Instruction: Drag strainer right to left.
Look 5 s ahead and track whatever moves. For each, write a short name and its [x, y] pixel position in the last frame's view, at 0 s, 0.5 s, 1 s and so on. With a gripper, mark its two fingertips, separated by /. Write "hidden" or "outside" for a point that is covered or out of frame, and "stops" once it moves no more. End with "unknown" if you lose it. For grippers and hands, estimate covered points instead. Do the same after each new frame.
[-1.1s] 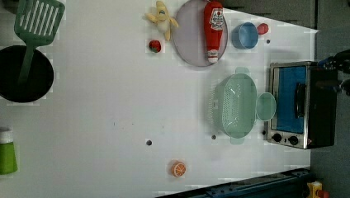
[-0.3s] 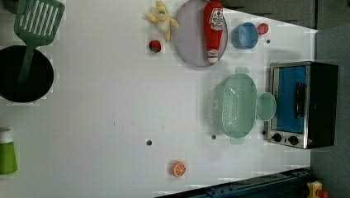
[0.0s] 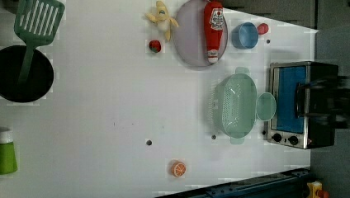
green oval strainer: [234, 106] [234, 106] [233, 105] [229, 105] [220, 105] [202, 105] [185, 105] [170, 104] [154, 104] [142, 107] [132, 109]
black robot gripper: [301, 86]/[302, 115] [247, 94]/[251, 118] [223, 97]/[227, 119] [219, 98]/[222, 120] [209, 98]/[211, 120] [184, 97]/[188, 121] [161, 97]/[167, 121] [148, 94]/[152, 120] [133, 91]/[135, 119] [118, 94]/[122, 123] [117, 98]/[122, 127]

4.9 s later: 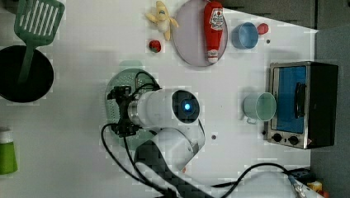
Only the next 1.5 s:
black robot gripper: [108, 97]/[112, 126] [146, 100]/[154, 130] [308, 65]/[319, 93] outside

